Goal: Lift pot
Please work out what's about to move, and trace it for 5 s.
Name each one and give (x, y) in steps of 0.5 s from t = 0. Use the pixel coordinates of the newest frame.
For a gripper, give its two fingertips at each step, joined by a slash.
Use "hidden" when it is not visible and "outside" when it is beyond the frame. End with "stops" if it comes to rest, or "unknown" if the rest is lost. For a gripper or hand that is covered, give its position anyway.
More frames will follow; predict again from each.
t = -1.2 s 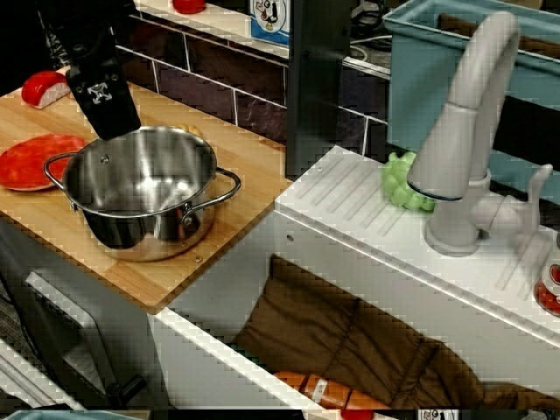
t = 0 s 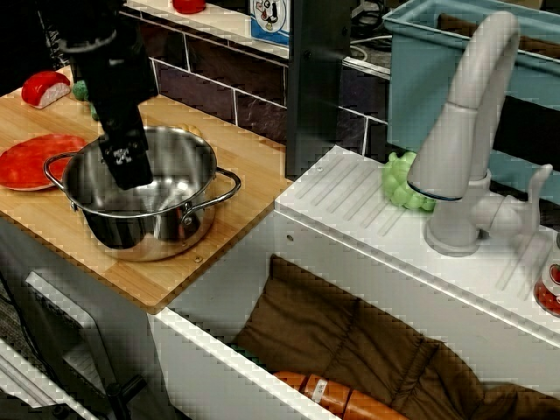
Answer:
steel pot with two handles: (143, 192) (143, 192) (143, 192) (143, 192) (143, 192) (143, 192) (143, 192) (143, 192) (141, 179) (131, 164) (128, 164)
black robot gripper: (136, 185)/(141, 148) (113, 112)/(121, 88) (79, 159)/(88, 124) (64, 178)/(79, 142) (46, 182)/(81, 150) (56, 177)/(101, 147) (69, 201)/(109, 168) (79, 223)/(116, 184) (91, 249)/(121, 204) (109, 254)/(126, 210) (122, 228)/(131, 190)

